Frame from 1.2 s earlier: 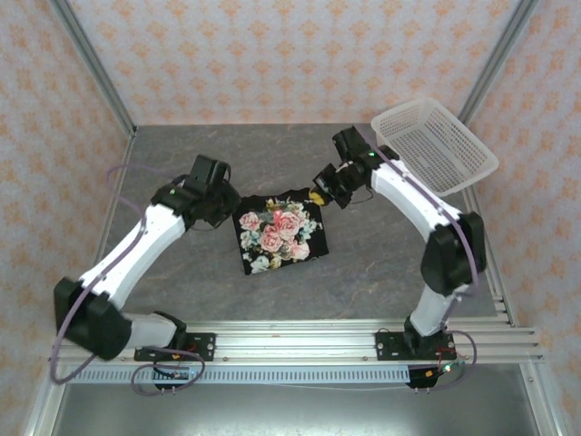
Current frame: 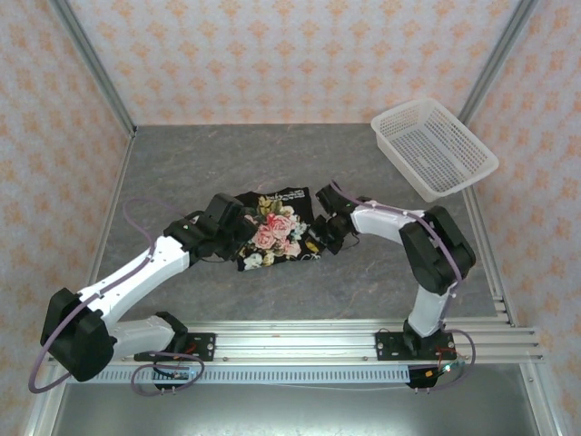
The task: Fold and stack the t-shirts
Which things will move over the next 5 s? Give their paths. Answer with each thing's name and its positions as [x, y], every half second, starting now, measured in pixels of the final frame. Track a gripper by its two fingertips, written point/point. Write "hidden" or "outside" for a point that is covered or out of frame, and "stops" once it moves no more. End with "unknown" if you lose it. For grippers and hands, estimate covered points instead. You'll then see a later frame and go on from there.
black floral t-shirt: [276, 229] [265, 220] [252, 209] [239, 198] [227, 184] [213, 168] [199, 152] stops
robot's left gripper: [242, 245]/[253, 232] [275, 264]/[286, 246] [282, 262]/[285, 250] [240, 226]/[240, 226] [197, 187]/[197, 187] [197, 176]/[199, 163] [169, 163]/[186, 134] [137, 233]/[168, 213] [162, 219]/[193, 210] [168, 215]/[199, 208] [170, 204]/[201, 199]
robot's right gripper: [310, 246]/[310, 246] [315, 229]/[321, 236] [330, 230]/[337, 240] [338, 232]/[345, 243] [337, 230]/[344, 241] [329, 207]/[338, 219] [355, 160]/[376, 183] [399, 209]/[432, 225] [404, 215]/[436, 226] [408, 201]/[439, 214] [403, 200]/[434, 212]

